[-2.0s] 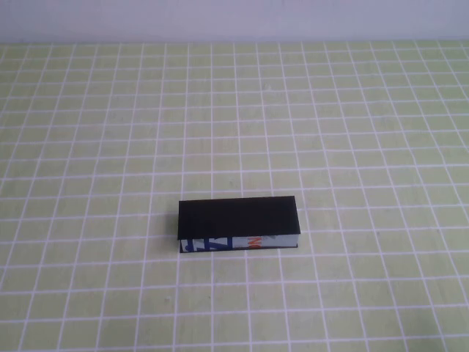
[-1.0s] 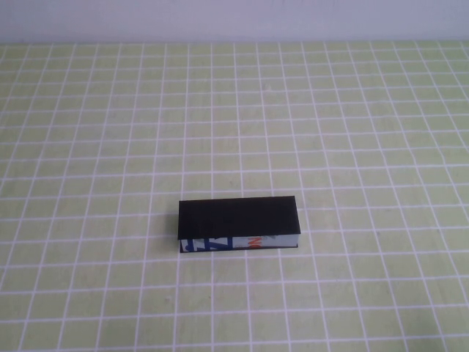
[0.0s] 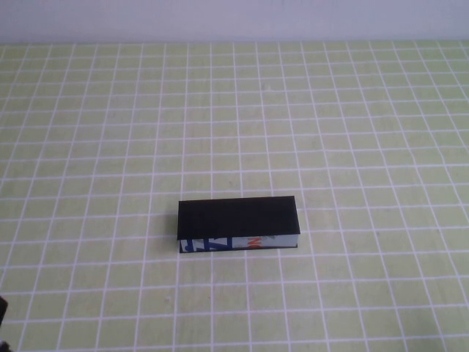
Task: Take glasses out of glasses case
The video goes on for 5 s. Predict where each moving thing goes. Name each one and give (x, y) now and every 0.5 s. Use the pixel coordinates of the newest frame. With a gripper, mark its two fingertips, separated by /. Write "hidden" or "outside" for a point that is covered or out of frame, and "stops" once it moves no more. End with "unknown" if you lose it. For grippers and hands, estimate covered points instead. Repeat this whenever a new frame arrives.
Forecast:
robot's left gripper: outside (65, 228)/(65, 228) (152, 170)/(152, 170) (190, 179)/(190, 179) (193, 191)/(193, 191) (194, 193)/(194, 193) (194, 195)/(194, 195) (195, 195)/(195, 195) (195, 196)/(195, 196) (196, 197)/(196, 197) (195, 193)/(195, 193)
robot's right gripper: outside outside outside outside outside outside (335, 208)/(335, 208) (244, 251)/(248, 237) (237, 244)/(242, 218) (237, 232)/(238, 222) (235, 210)/(236, 209)

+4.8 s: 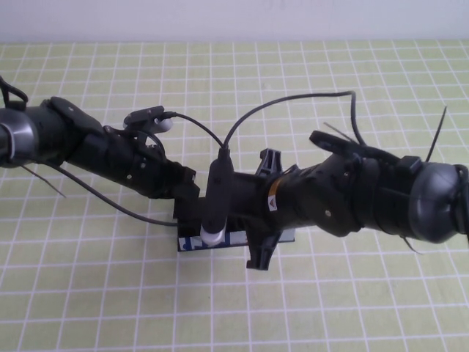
black glasses case with printed side: (236, 221) (235, 222) (235, 222) (235, 222) (235, 222) (235, 224) (235, 222) (235, 219) (237, 212) (239, 205) (240, 205)
robot's left gripper: (197, 196)/(197, 196) (160, 141)/(160, 141) (183, 214)/(183, 214) (192, 244)/(192, 244) (192, 232)/(192, 232) (193, 237)/(193, 237) (193, 223)/(193, 223) (193, 215)/(193, 215) (191, 213)/(191, 213) stops
robot's right gripper: (236, 216)/(236, 214) (235, 210)/(235, 208) (235, 209)/(235, 208) (234, 209)/(234, 208) (234, 209)/(234, 208) (229, 201)/(231, 191) (231, 220)/(235, 209) (221, 227)/(221, 227) (232, 190)/(232, 190) (235, 187)/(235, 187) (242, 179)/(242, 179)

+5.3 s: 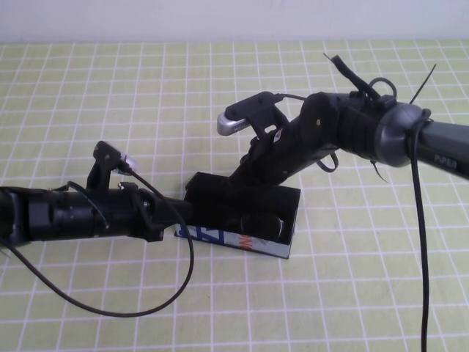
black glasses case with printed side: (239, 213) (240, 200) (240, 201) (240, 202) (240, 202) (240, 202) (242, 202) (245, 203) stops
black-framed glasses: (237, 221) (237, 221) (237, 221) (237, 221) (237, 219) (237, 215) (268, 200) (343, 168) (381, 209) (368, 235) (367, 235)
robot's left gripper: (191, 211)/(191, 211) (191, 211)/(191, 211) (191, 211)/(191, 211) (191, 211)/(191, 211) (191, 211)/(191, 211) (191, 211)/(191, 211) (191, 198)/(191, 198) (181, 154)/(181, 154) (178, 156)/(178, 156) (178, 160)/(178, 160) (143, 125)/(143, 125)
robot's right gripper: (240, 183)/(240, 183) (234, 209)/(237, 203) (232, 217)/(237, 199) (232, 220)/(237, 202) (232, 223)/(237, 205) (236, 218)/(238, 211) (240, 197)/(241, 195) (306, 142)/(307, 141) (373, 212)/(374, 212) (356, 227)/(371, 228) (401, 217)/(418, 216)

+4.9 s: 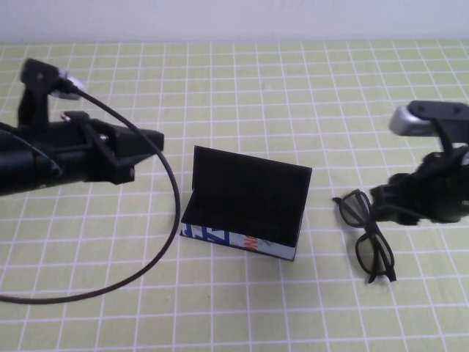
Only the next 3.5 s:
robot's left gripper: (159, 138)/(159, 138) (22, 164)/(23, 164) outside outside outside outside outside outside
robot's right gripper: (377, 213)/(396, 213) outside outside outside outside outside stops

